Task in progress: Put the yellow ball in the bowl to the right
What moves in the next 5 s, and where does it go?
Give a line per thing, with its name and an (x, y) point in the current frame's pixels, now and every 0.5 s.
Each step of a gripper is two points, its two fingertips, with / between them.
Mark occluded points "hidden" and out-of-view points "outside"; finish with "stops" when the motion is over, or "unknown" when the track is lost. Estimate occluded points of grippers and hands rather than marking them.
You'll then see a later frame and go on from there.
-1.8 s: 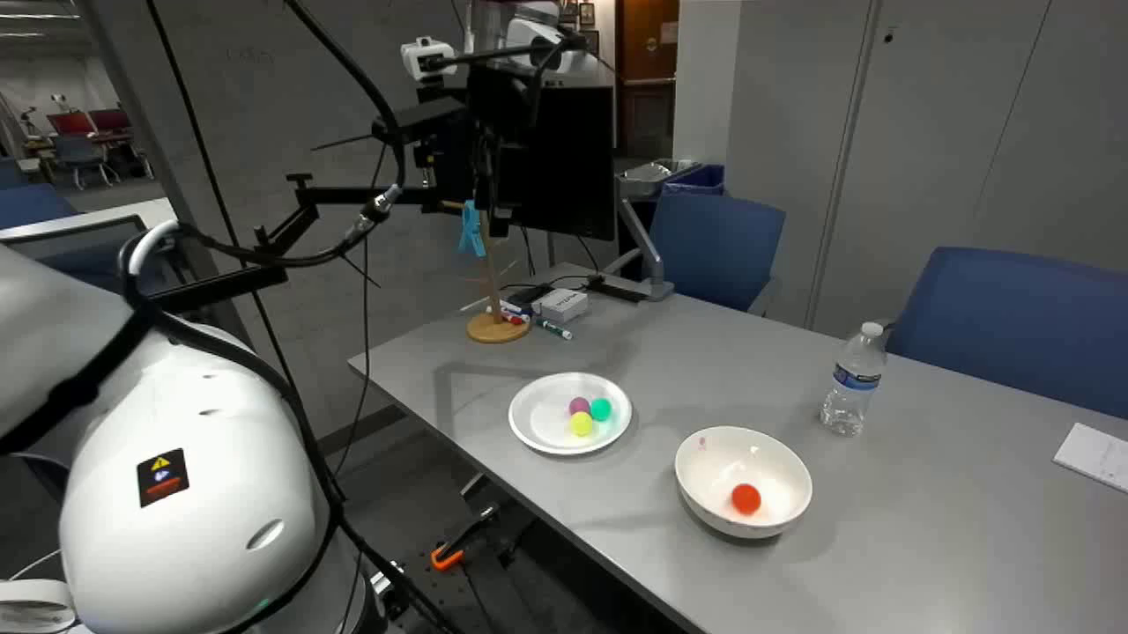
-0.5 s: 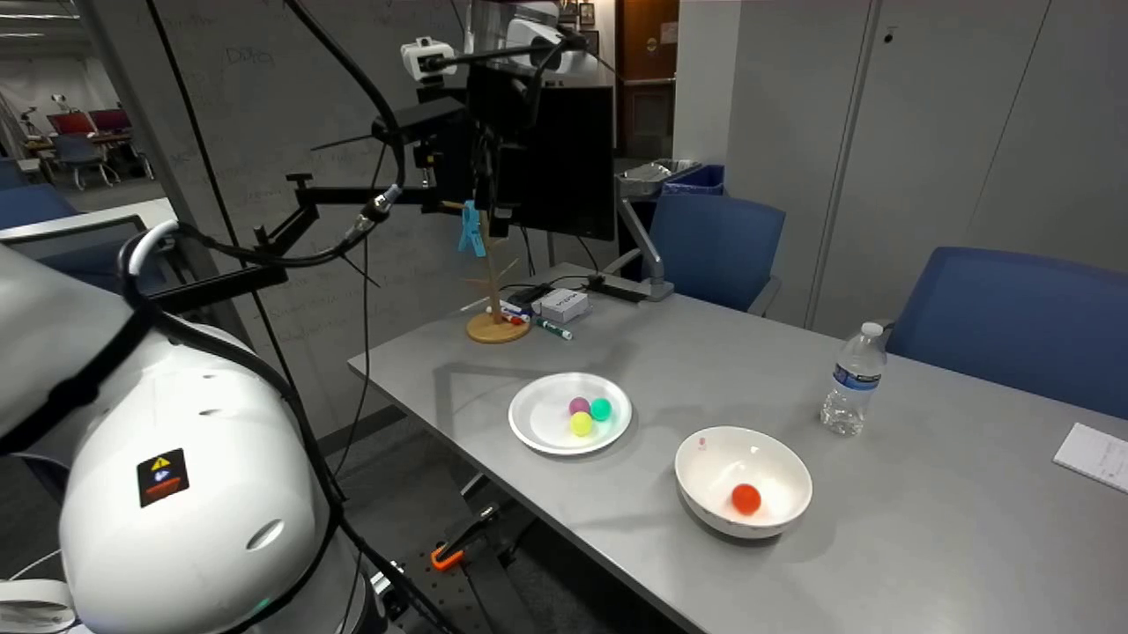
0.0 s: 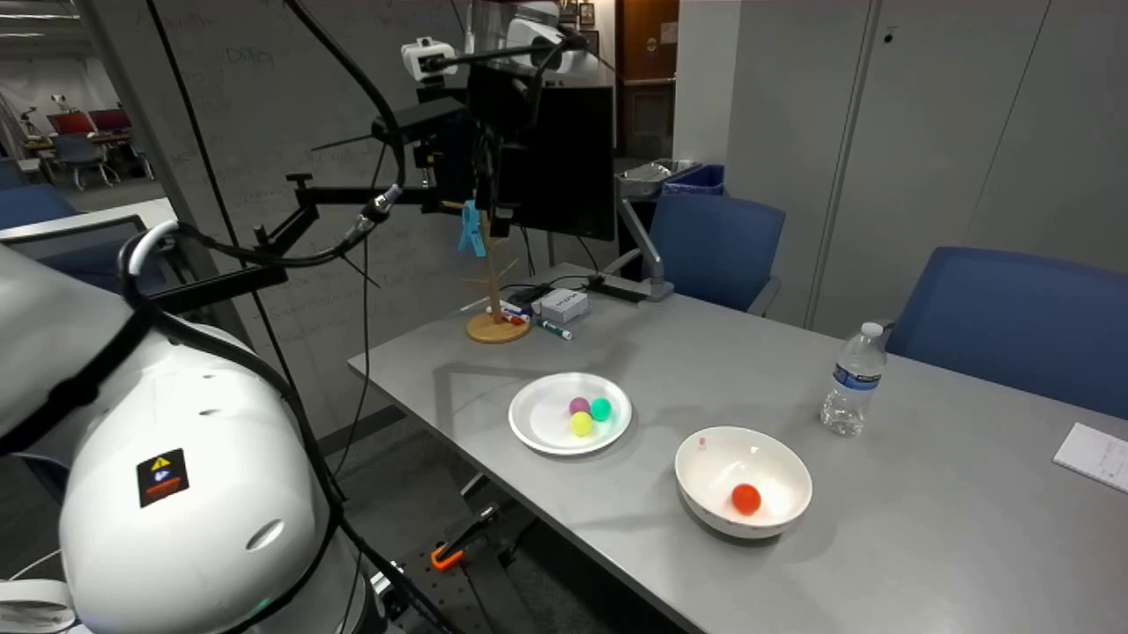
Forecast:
gripper: (502, 236)/(487, 211) (552, 253)/(529, 231) (589, 286)/(560, 264) (592, 298)/(562, 275) (603, 331)/(568, 308) (595, 338)/(558, 314) (595, 339)/(558, 316) (603, 375)/(562, 355) (596, 402)/(551, 388) (601, 395)/(555, 386) (606, 390)/(560, 382)

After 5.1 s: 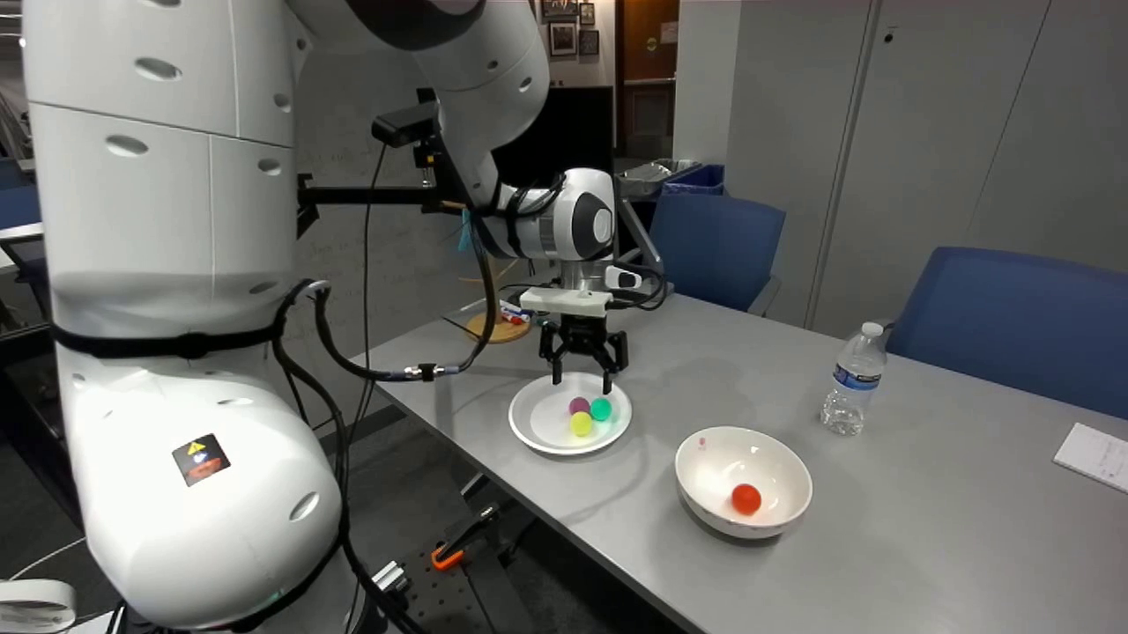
yellow ball: (582, 424) (582, 424) (580, 423) (574, 423) (582, 424) (582, 423) (589, 407) (621, 392) (648, 379) (661, 381) (707, 402)
gripper: (606, 392)/(560, 383) (604, 419)/(557, 412) (617, 420)/(570, 416) (608, 421)/(563, 418) (597, 426)/(569, 424) (593, 427)/(572, 426) (601, 410)/(580, 409) (638, 389)/(615, 388) (664, 384)/(640, 382) (666, 385)/(642, 383) (734, 405)/(708, 399)

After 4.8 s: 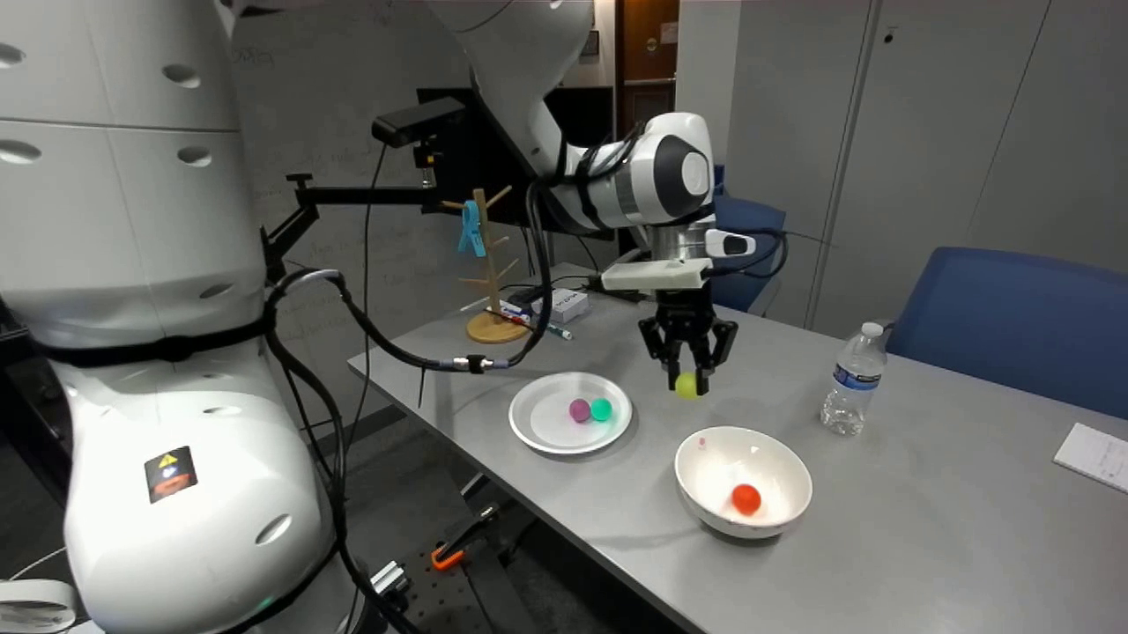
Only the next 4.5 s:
yellow ball: (687, 386) (737, 427) (735, 458) (728, 483) (720, 481) (736, 478) (744, 483) (751, 488) stops
gripper: (701, 392)/(677, 388) (756, 436)/(730, 428) (743, 461)/(720, 450) (754, 461)/(711, 440) (758, 441)/(706, 418) (738, 415)/(686, 395) (710, 388)/(658, 371) (676, 368)/(624, 354) stops

